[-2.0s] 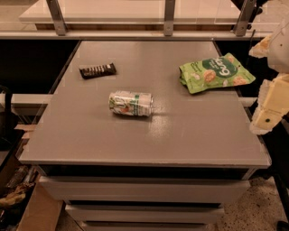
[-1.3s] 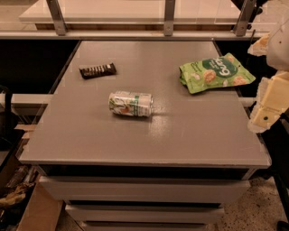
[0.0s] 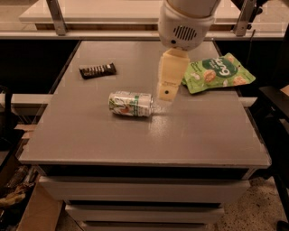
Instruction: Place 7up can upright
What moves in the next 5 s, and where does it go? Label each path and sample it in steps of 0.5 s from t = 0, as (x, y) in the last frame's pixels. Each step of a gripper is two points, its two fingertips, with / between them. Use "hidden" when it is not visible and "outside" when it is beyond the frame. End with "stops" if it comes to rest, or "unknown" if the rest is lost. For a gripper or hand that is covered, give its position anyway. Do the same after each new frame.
white and green 7up can: (131, 104) (131, 104) (131, 104) (131, 104) (131, 104) (131, 104) (131, 104) (132, 101) (134, 89) (117, 79) (99, 68)
robot gripper: (163, 103)/(173, 44) (148, 97)/(157, 42) (128, 94)/(134, 43) (117, 103)/(123, 55) (111, 116)/(116, 69) (111, 122)/(115, 80) (115, 121)/(118, 93) (116, 114)/(118, 92) (113, 99)/(117, 78) (96, 85)/(102, 64) (79, 72)/(87, 50)

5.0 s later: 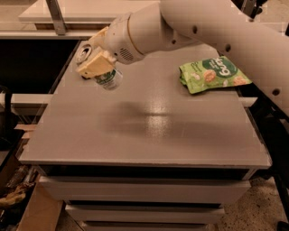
white and green 7up can: (99, 68) (83, 56) (75, 51) (74, 59) (76, 74) (78, 82) (80, 87) (81, 86) (82, 84) (84, 86) (84, 86)
robot gripper: (79, 72)/(87, 50) (62, 55)/(71, 32) (55, 49)/(65, 26) (54, 57)/(64, 35) (56, 71)/(66, 51) (59, 79)/(69, 59) (61, 83)/(70, 64) (63, 83)/(72, 63) (65, 82)/(74, 62) (66, 96)/(92, 51) (72, 91)/(98, 47)

